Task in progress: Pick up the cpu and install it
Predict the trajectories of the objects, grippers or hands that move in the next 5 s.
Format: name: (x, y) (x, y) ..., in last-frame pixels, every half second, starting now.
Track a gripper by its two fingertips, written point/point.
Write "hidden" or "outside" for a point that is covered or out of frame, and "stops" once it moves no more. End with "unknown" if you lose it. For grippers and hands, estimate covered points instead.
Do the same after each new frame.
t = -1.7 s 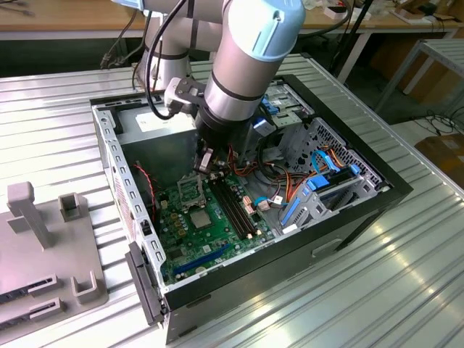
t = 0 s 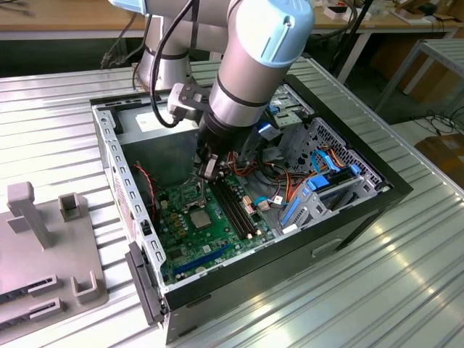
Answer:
metal CPU socket retention bracket: (192, 194) (192, 194) (192, 194) (193, 195) (193, 196) (193, 196) (193, 196) (194, 201) (196, 207) (198, 213) (199, 218)
gripper: (203, 175)/(203, 175) (204, 173)/(204, 173) (204, 174)/(204, 174) (205, 175)/(205, 175) (206, 177)/(206, 177) (207, 179)/(207, 179) (208, 181)/(208, 181) (209, 183)/(209, 183) (211, 186)/(211, 186) stops

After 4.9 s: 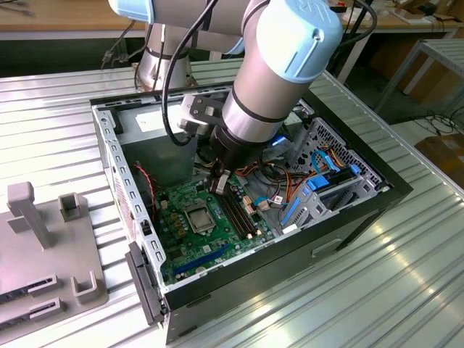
gripper: (212, 187)/(212, 188) (212, 188)/(212, 188) (212, 189)/(212, 189) (211, 189)/(211, 190) (209, 190)/(209, 190) (208, 190)/(208, 190) (207, 190)/(207, 191) (207, 190)/(207, 191) (216, 186)/(216, 186) (214, 181)/(214, 181) (210, 173)/(210, 174)

